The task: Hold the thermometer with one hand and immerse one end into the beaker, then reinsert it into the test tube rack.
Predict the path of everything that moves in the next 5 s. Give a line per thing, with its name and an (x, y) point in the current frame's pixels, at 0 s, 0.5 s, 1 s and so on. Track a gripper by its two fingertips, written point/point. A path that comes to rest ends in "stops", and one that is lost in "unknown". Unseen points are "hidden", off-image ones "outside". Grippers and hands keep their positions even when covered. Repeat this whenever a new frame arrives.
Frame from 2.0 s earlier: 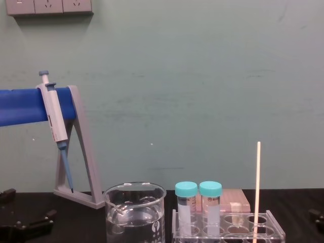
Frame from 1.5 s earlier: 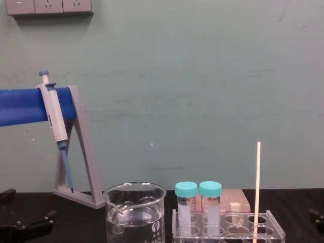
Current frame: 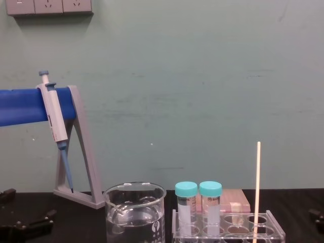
right gripper: (311, 214)/(323, 228) (311, 214)/(323, 228) (311, 214)/(323, 228) (311, 214)/(323, 228) (308, 194)/(323, 208) (302, 153)/(323, 167) (283, 127)/(316, 140) (262, 146)/(292, 165) (245, 158)/(275, 176) (234, 168)/(262, 182) (235, 171)/(251, 180)

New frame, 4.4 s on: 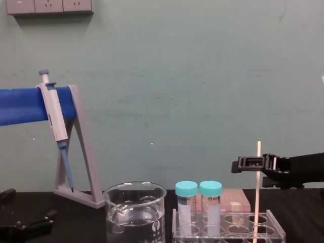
thin white thermometer: (257, 204) (257, 204) (255, 203) (257, 196) (252, 152) (240, 84) (193, 73) (135, 104) (126, 152) (133, 171) (136, 181)
right gripper: (233, 167)/(264, 182) (234, 171)/(253, 180) (241, 174)/(248, 178) (248, 169)/(251, 171) (243, 125)/(246, 126) (231, 57)/(233, 58) (183, 47)/(185, 48) (122, 82)/(125, 82) (112, 128)/(114, 127) (119, 145)/(122, 144) (123, 156)/(126, 154)

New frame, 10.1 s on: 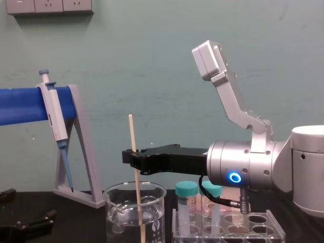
thin white thermometer: (137, 183) (137, 183) (137, 183) (134, 163) (150, 82) (212, 55) (251, 79) (263, 113) (267, 129) (260, 143) (259, 158)
right gripper: (124, 157)/(126, 156) (124, 157)/(126, 156) (124, 157)/(126, 156) (120, 137)/(123, 136) (137, 56)/(139, 56) (199, 29)/(201, 29) (240, 52)/(242, 53) (253, 87)/(256, 87) (256, 102)/(259, 102) (249, 117)/(251, 116) (247, 132)/(250, 131)

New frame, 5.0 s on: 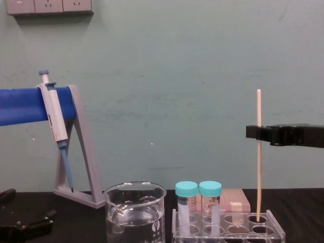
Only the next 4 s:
thin white thermometer: (259, 158) (256, 164) (255, 173) (258, 183) (257, 189) (252, 192) (247, 195) stops
right gripper: (247, 132)/(250, 131) (243, 138)/(246, 137) (242, 148)/(245, 147) (245, 159)/(247, 158) (244, 164)/(252, 162) (240, 167)/(258, 163) (235, 170)/(263, 164) (262, 142)/(292, 139) (290, 172)/(323, 168)

